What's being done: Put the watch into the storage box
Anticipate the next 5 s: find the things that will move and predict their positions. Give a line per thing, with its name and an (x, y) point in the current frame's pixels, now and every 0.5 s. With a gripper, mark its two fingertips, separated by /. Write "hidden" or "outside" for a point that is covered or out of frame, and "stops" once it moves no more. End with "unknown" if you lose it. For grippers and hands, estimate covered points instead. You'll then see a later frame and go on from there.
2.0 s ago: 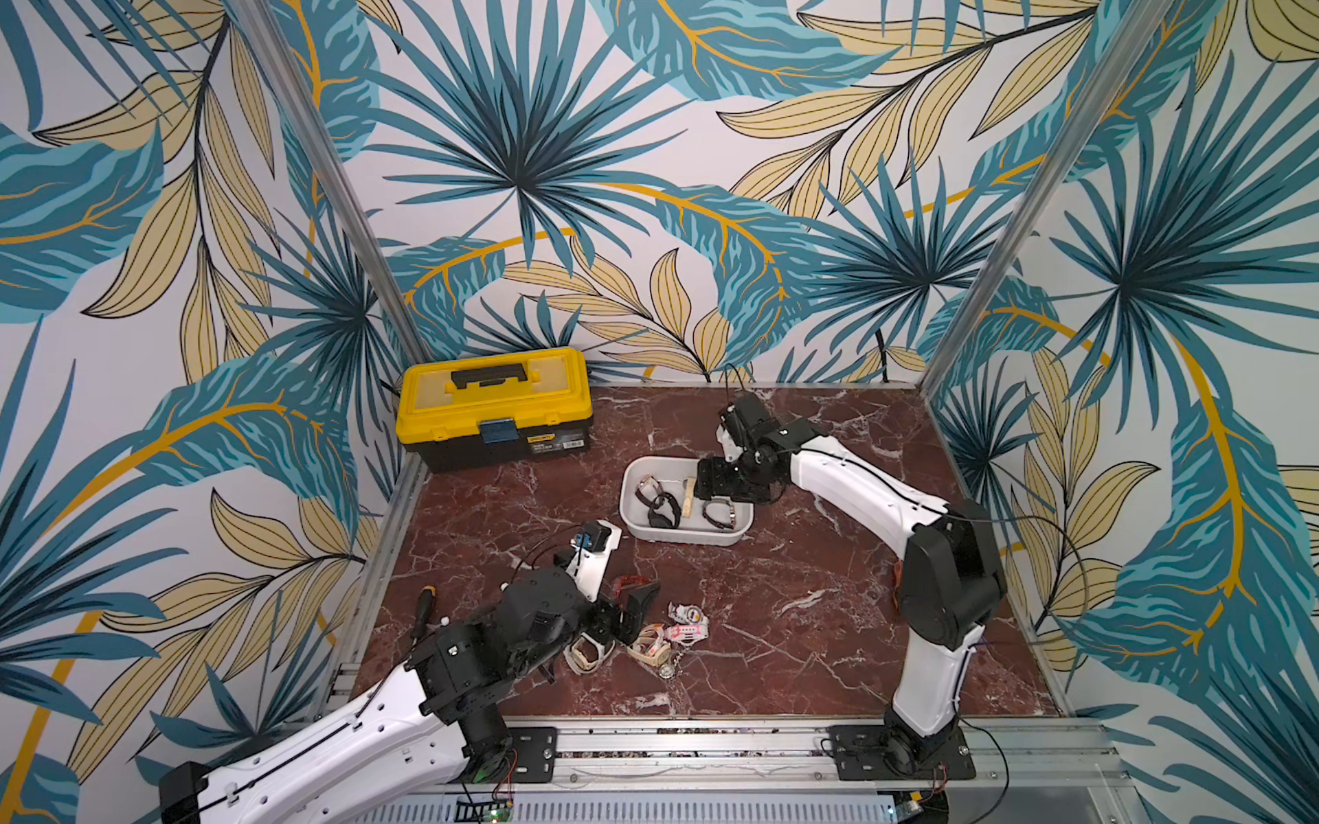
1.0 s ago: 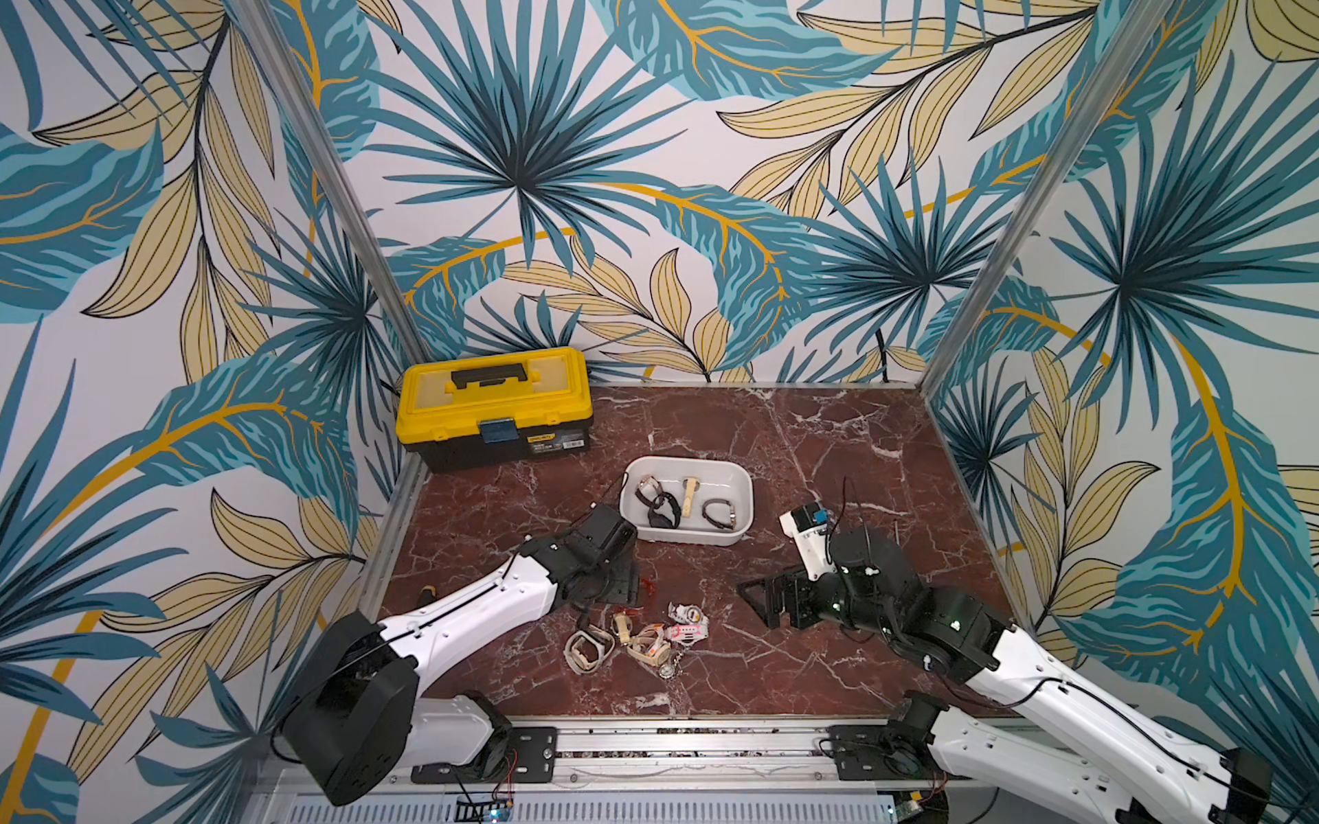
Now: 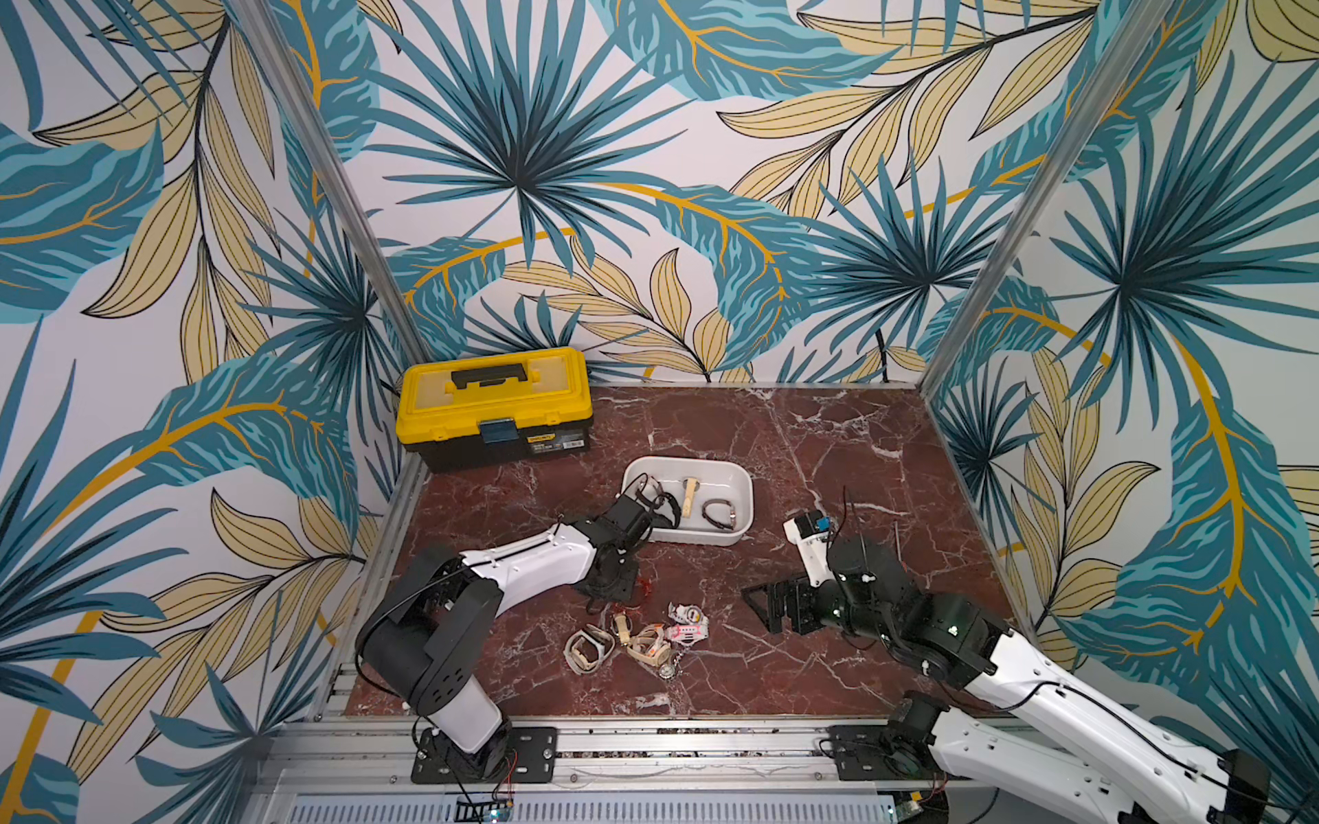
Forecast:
red watch: (635, 591) (630, 577) (602, 552) (562, 570) (528, 593) (528, 595) (528, 600) (533, 601) (592, 511) (663, 478) (713, 483)
robot's left gripper: (601, 586)/(618, 590) (604, 568)/(615, 571) (617, 482)/(631, 486) (623, 471)/(649, 478) (524, 544)/(578, 532) (496, 599)/(536, 578) (500, 605)/(528, 590) (519, 607)/(526, 603) (567, 529)/(570, 528) (669, 463)/(672, 463) (707, 483)/(710, 484)
robot's right gripper: (744, 594)/(788, 581) (740, 595)/(786, 583) (731, 582)/(777, 567) (718, 574)/(765, 556) (707, 578)/(751, 559) (705, 578)/(749, 560) (703, 578)/(748, 561) (702, 579)/(747, 562) (705, 575)/(751, 559) (721, 563)/(769, 551) (732, 565)/(781, 555)

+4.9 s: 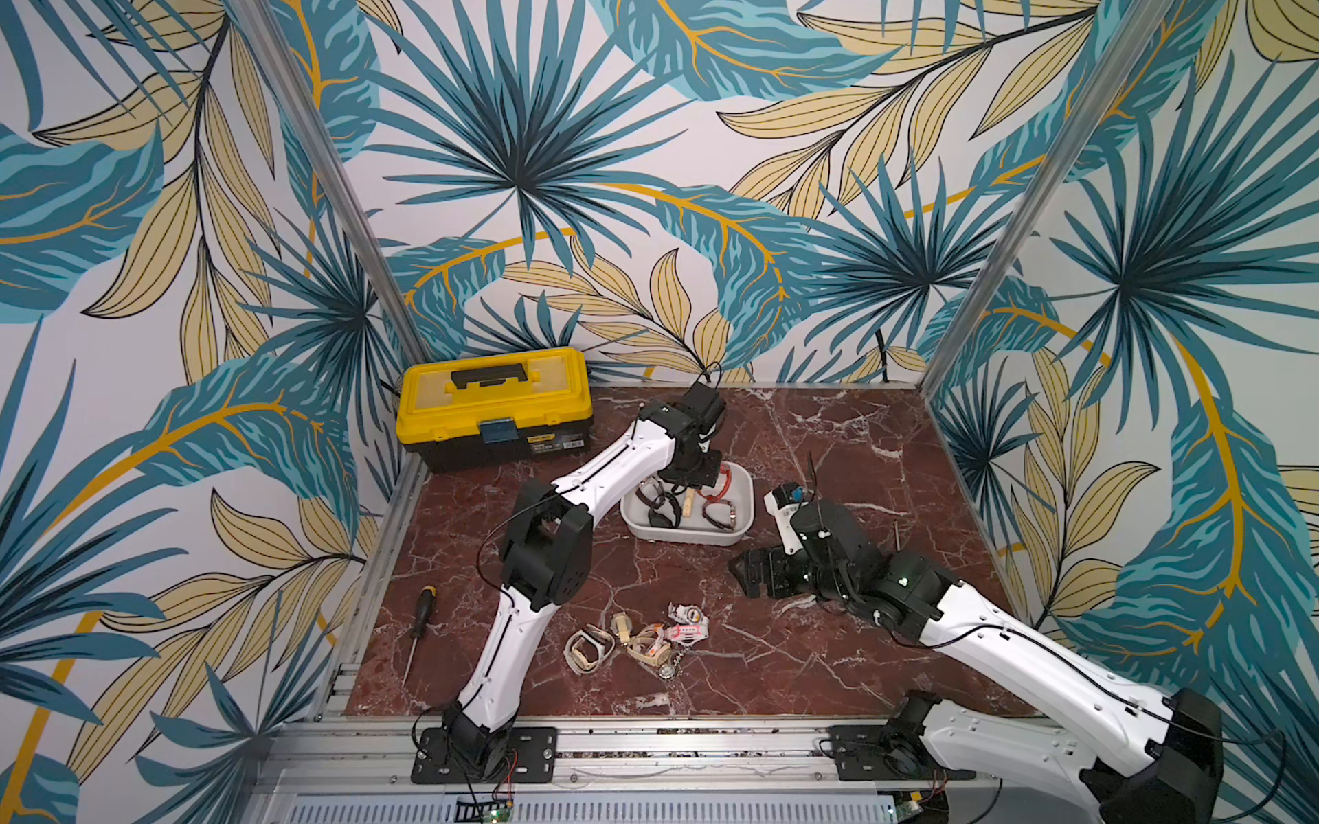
robot's left gripper: (699, 479)/(702, 480) (708, 479)/(711, 480) (694, 480)/(708, 486) (693, 455)/(723, 466) (644, 495)/(696, 510) (621, 585)/(665, 610) (616, 599)/(661, 621) (615, 599)/(661, 622) (615, 599)/(660, 621) (616, 600)/(661, 623) (610, 605)/(652, 635)
robot's right gripper: (730, 564)/(779, 555) (740, 570)/(789, 561) (743, 571)/(793, 563) (743, 571)/(792, 564) (717, 584)/(759, 577) (689, 615)/(719, 607) (691, 640)/(720, 632) (704, 640)/(730, 632) (698, 634)/(722, 627) (675, 638)/(696, 627) (667, 633)/(687, 623)

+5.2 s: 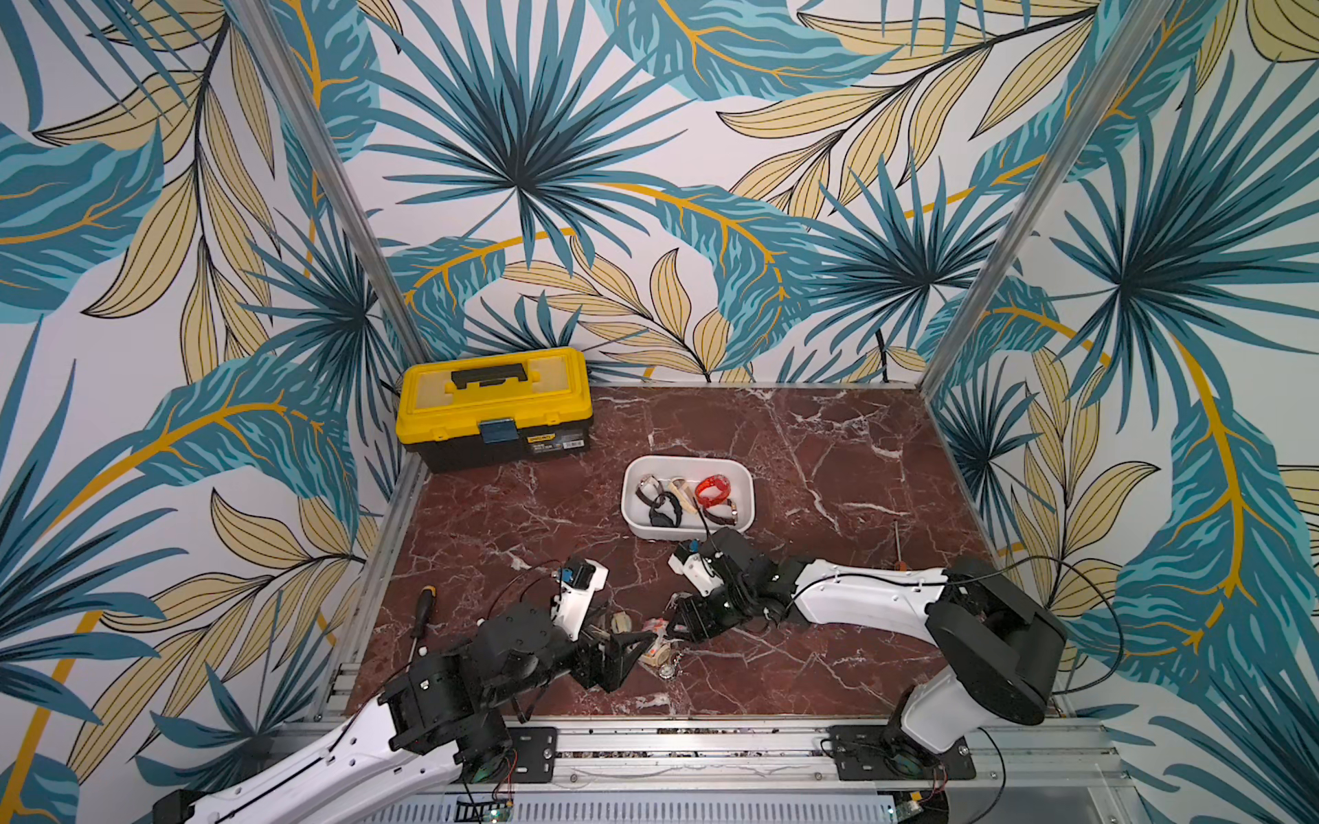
pink watch: (666, 628) (671, 624) (677, 604) (676, 583) hidden hidden hidden hidden (699, 521) stops
robot's left gripper: (608, 607)/(651, 637) (607, 605)/(650, 636) (605, 605)/(649, 635) (603, 599)/(648, 629) (610, 574)/(658, 609) (615, 570)/(662, 606) (614, 569)/(662, 605) (616, 566)/(663, 602) (617, 569)/(666, 603) (645, 576)/(692, 604) (656, 587)/(691, 597)
robot's right gripper: (668, 633)/(687, 623) (665, 634)/(675, 629) (669, 628)/(670, 628) (667, 565)/(668, 565) (701, 510)/(702, 510) (714, 504)/(715, 504) (705, 514)/(709, 513) (694, 508)/(713, 503) (701, 502)/(725, 498) (728, 558)/(771, 550) (751, 592)/(787, 579)

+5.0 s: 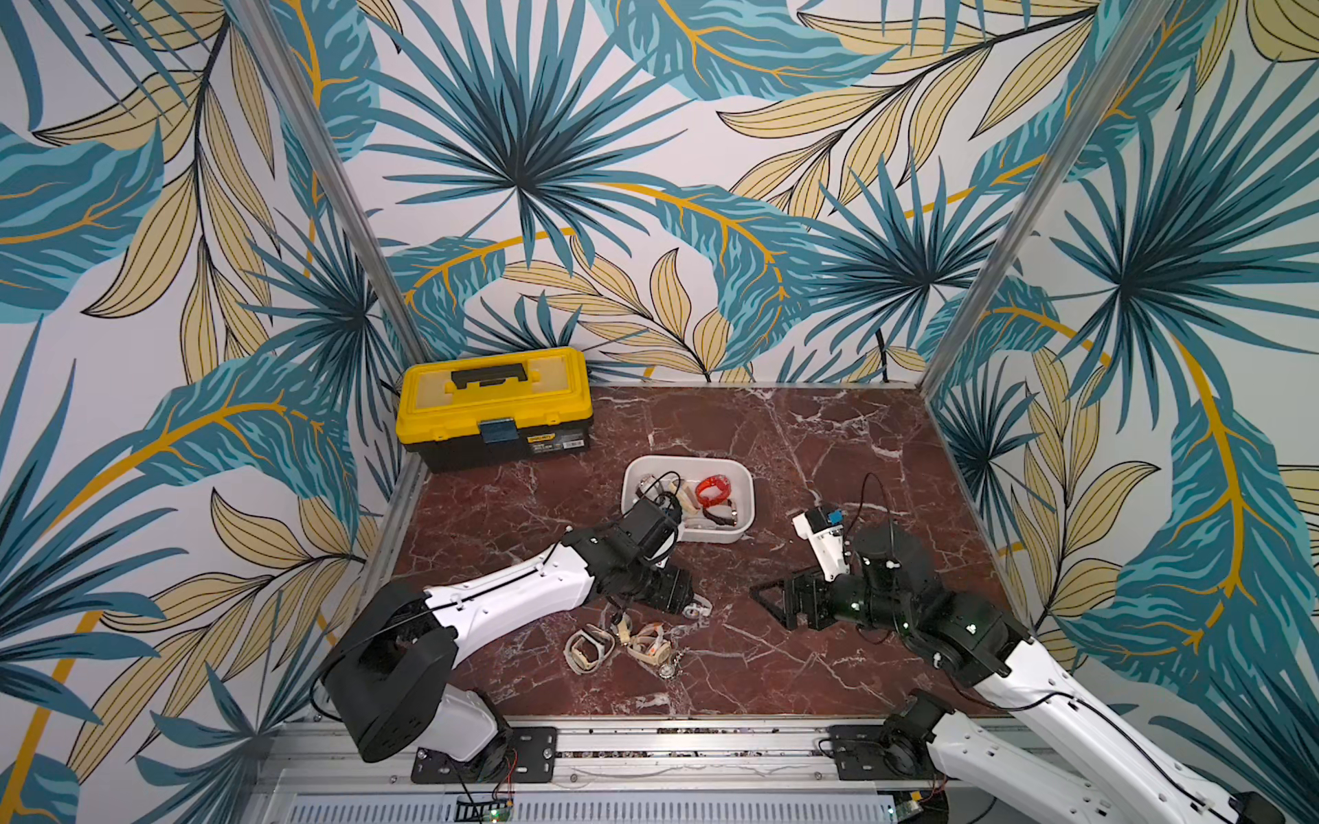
white patterned watch: (690, 606) (690, 606) (690, 606) (690, 606) (693, 597) (697, 583) (699, 509) (697, 499) (703, 507) stops
robot's left gripper: (656, 587)/(691, 597) (659, 588)/(688, 594) (662, 588)/(684, 592) (669, 593)/(684, 596) (677, 596)/(679, 597) (681, 581)/(684, 582) (684, 506)/(685, 507) (679, 495)/(681, 496) (689, 500)/(691, 501) (686, 516)/(697, 520) (672, 485)/(712, 501)

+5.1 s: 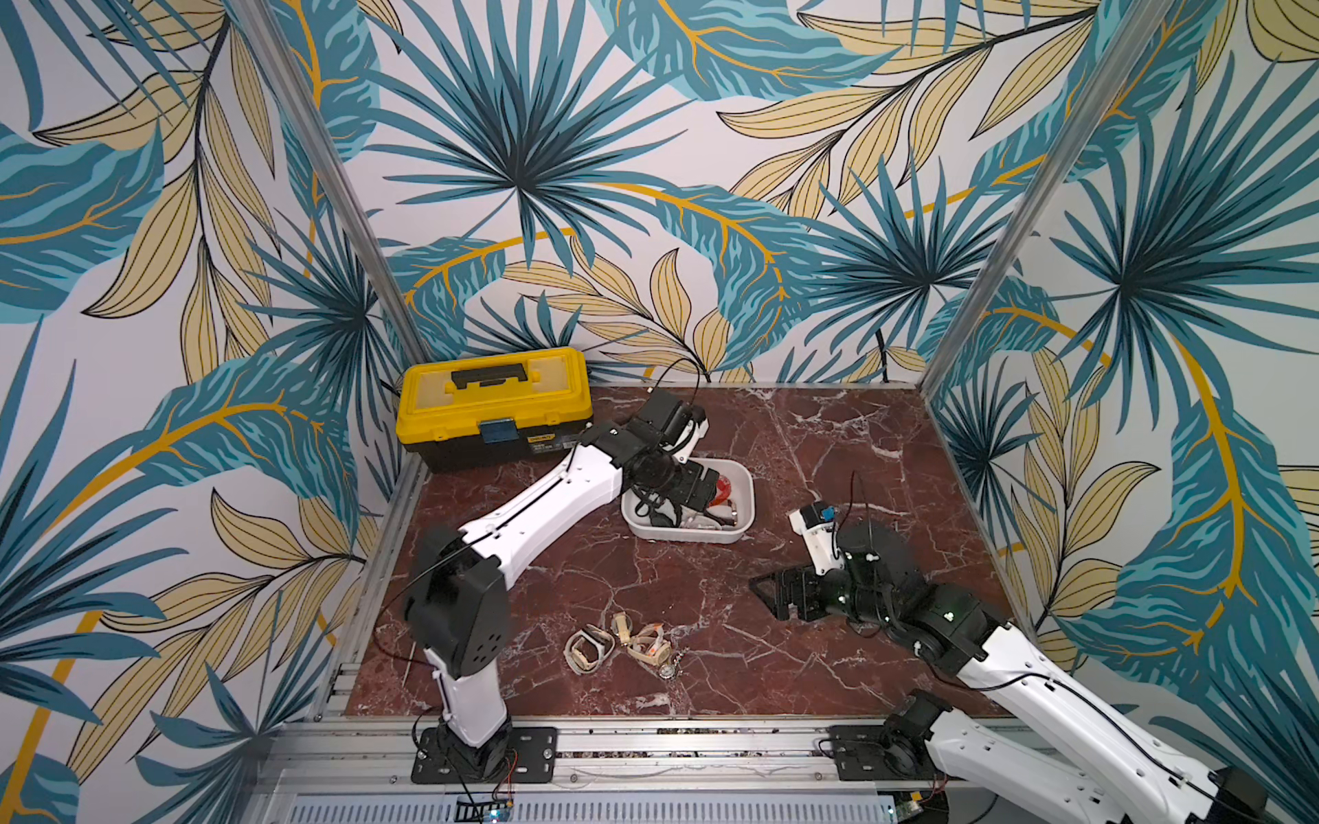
rose-gold watch: (655, 655) (655, 655) (655, 655) (655, 655) (655, 655) (655, 657) (656, 640) (657, 624) hidden hidden hidden
beige watch: (647, 641) (647, 641) (647, 641) (647, 641) (647, 641) (647, 645) (655, 635) (662, 623) stops
robot's left gripper: (668, 476)/(715, 494) (617, 506)/(665, 539) (621, 579)/(661, 621) (598, 631)/(650, 671) (579, 631)/(634, 667) (579, 631)/(634, 666) (578, 630)/(633, 664) (574, 625)/(629, 658) (572, 616)/(628, 649) stops
robot's right gripper: (750, 584)/(791, 574) (688, 598)/(711, 594) (651, 591)/(660, 594) (646, 617)/(656, 619) (647, 632)/(656, 633) (644, 635)/(650, 636) (645, 634)/(647, 634) (642, 617)/(642, 616) (644, 589)/(645, 589) (689, 502)/(690, 501) (725, 510)/(726, 509)

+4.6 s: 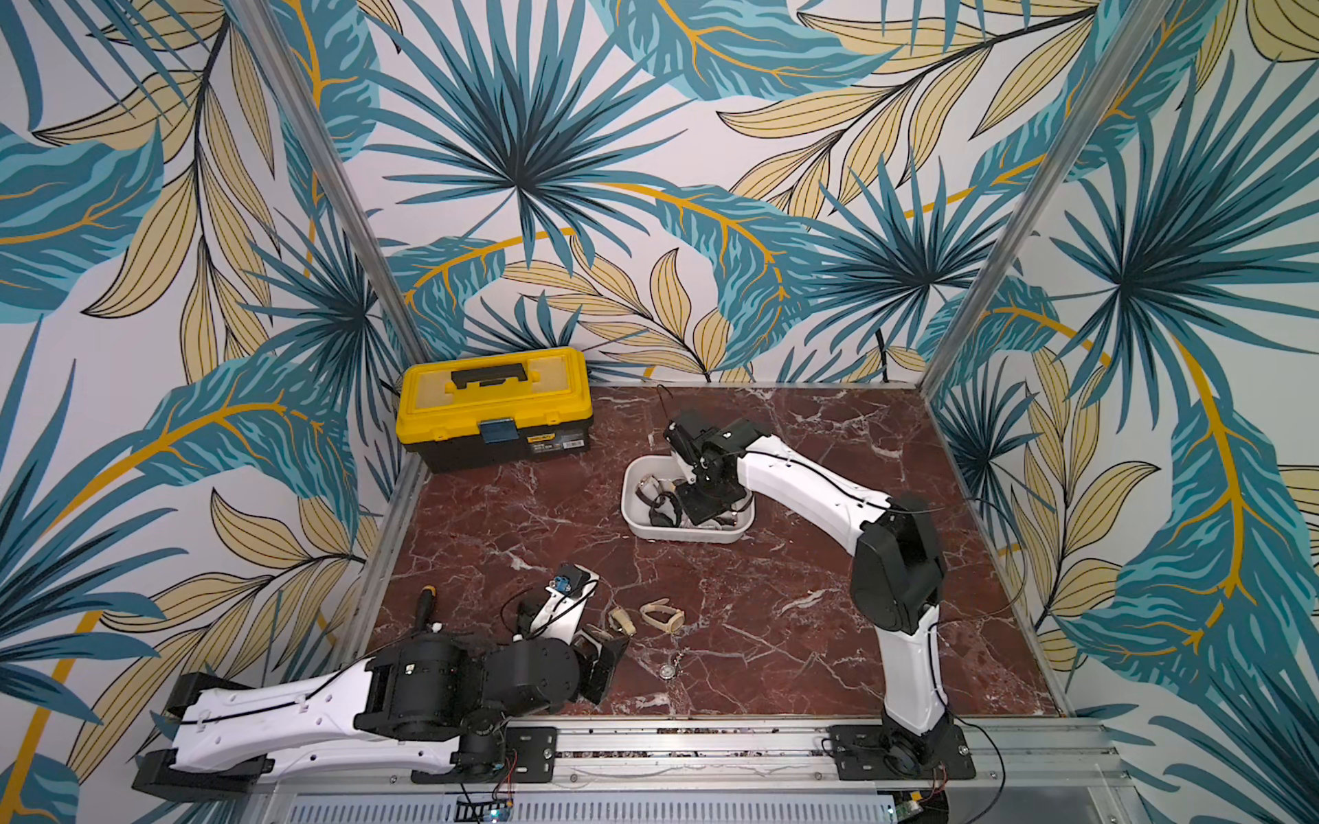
robot's left gripper: (571, 610)/(627, 643) (570, 611)/(626, 644) (570, 611)/(626, 644) (570, 611)/(626, 645) (572, 607)/(628, 640) (599, 605)/(653, 624) (617, 606)/(666, 605) (614, 638)/(647, 602) (615, 633)/(638, 594) (617, 628)/(637, 594) (624, 615)/(634, 601)
robot's right gripper: (702, 511)/(704, 510) (726, 511)/(727, 510) (726, 521)/(727, 520) (719, 525)/(731, 518) (714, 513)/(734, 504) (725, 567)/(768, 551) (741, 596)/(779, 579) stops

